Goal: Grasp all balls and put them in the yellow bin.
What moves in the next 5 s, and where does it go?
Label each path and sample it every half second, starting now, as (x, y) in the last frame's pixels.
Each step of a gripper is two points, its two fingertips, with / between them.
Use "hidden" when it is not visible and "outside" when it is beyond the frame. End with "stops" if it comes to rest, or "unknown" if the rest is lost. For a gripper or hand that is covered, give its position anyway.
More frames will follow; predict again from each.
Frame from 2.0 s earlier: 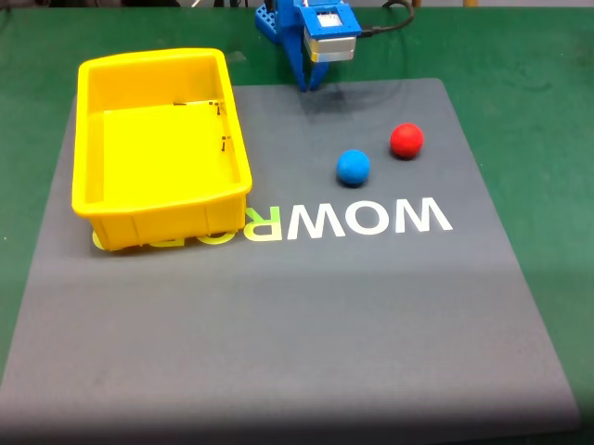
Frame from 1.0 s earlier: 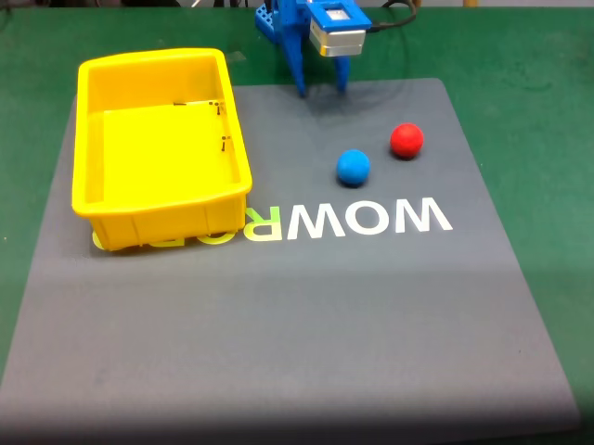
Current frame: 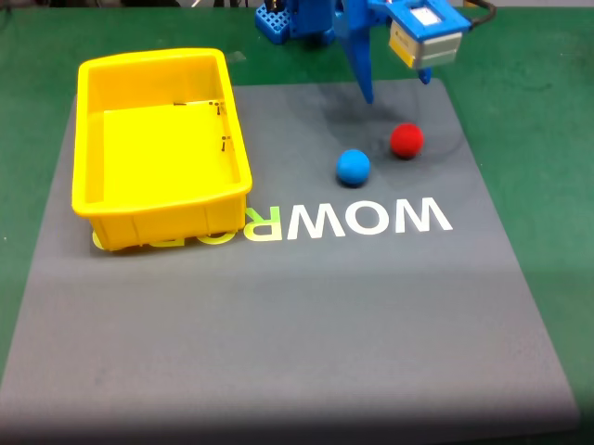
red ball: (407, 140) (407, 140) (407, 140) (407, 140) (409, 140) (382, 130) (347, 118) (312, 112) (274, 134) (237, 156) (215, 169)
blue gripper: (370, 103)/(426, 83) (373, 123)/(429, 102) (375, 143)/(432, 121) (381, 153)/(435, 132) (390, 157)/(429, 143) (364, 148)/(399, 139) (330, 136)/(365, 131) (291, 124)/(329, 124) (234, 114)/(291, 119) (176, 104)/(253, 114) (172, 105)/(256, 114)

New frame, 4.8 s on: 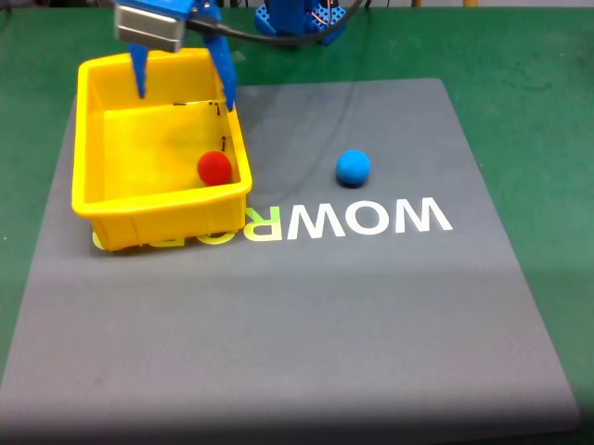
blue ball: (353, 167) (353, 167) (353, 167) (353, 167) (353, 167) (353, 167) (352, 167) (351, 168) (353, 145) (330, 81) (227, 36)
blue gripper: (142, 97)/(230, 111) (217, 117)/(295, 118) (291, 136)/(359, 125) (320, 157)/(382, 142) (322, 172)/(381, 157) (325, 182)/(382, 168) (334, 187)/(373, 177) (340, 189)/(367, 183) (340, 167)/(369, 163) (315, 102)/(349, 104) (207, 53)/(243, 62)

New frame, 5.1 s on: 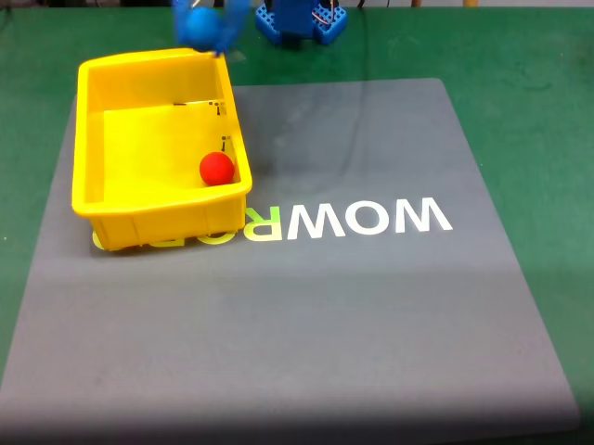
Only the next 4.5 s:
blue ball: (202, 29) (110, 6) (146, 95) (168, 159) (166, 177) (160, 182) stops
blue gripper: (181, 44)/(218, 56) (88, 19)/(121, 33) (96, 21)/(173, 44) (108, 24)/(215, 49) (183, 27)/(284, 42) (308, 39)/(382, 36) (308, 77)/(341, 75) (308, 97)/(316, 95) (306, 93)/(314, 92) (304, 92)/(312, 91)

